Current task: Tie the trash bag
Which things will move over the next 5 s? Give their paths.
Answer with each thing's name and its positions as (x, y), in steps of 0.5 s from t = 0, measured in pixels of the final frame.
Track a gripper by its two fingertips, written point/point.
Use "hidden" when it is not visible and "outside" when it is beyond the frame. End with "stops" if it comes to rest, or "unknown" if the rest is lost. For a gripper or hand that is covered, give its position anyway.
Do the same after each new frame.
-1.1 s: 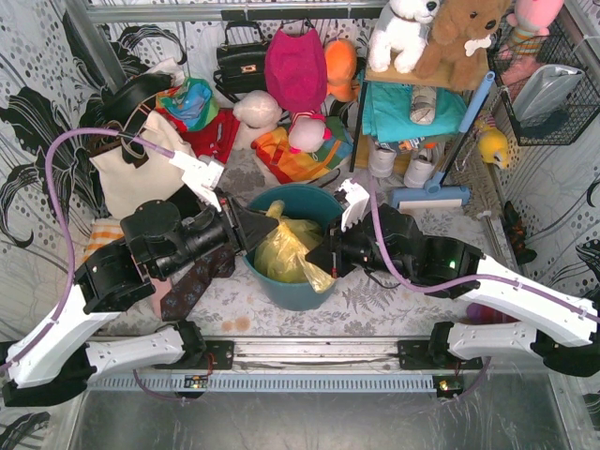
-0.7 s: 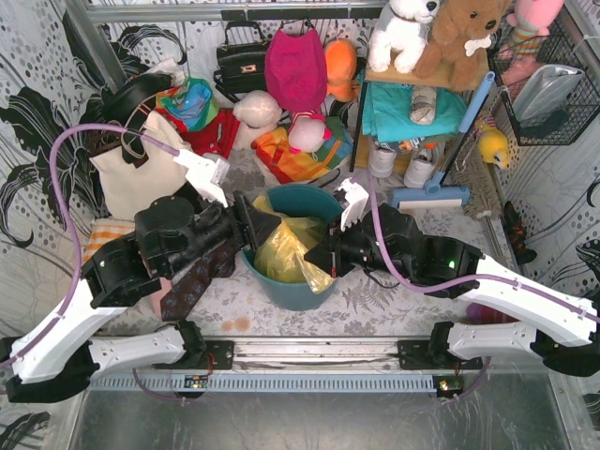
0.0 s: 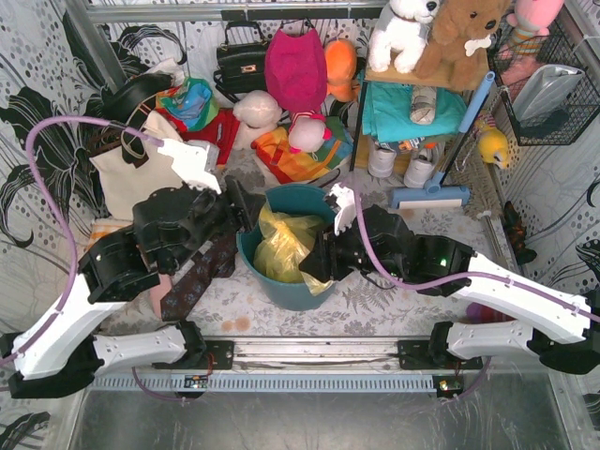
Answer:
robot's left gripper: (241, 191)/(267, 197) (261, 206)/(261, 206) (247, 184)/(247, 184) (240, 206)/(240, 206) (223, 219)/(223, 219) (218, 197)/(251, 201) (167, 178)/(207, 167) (168, 239)/(197, 225) (185, 219)/(215, 210) (192, 213)/(222, 209) (193, 213)/(223, 209)
robot's right gripper: (300, 265)/(308, 260) (301, 261)/(301, 261) (325, 228)/(325, 228) (346, 235)/(346, 235) (373, 237)/(373, 237) (362, 225)/(363, 225) (389, 181)/(427, 180) (426, 237)/(459, 242) (420, 220)/(451, 225) (416, 217)/(447, 219) (416, 217)/(447, 219)

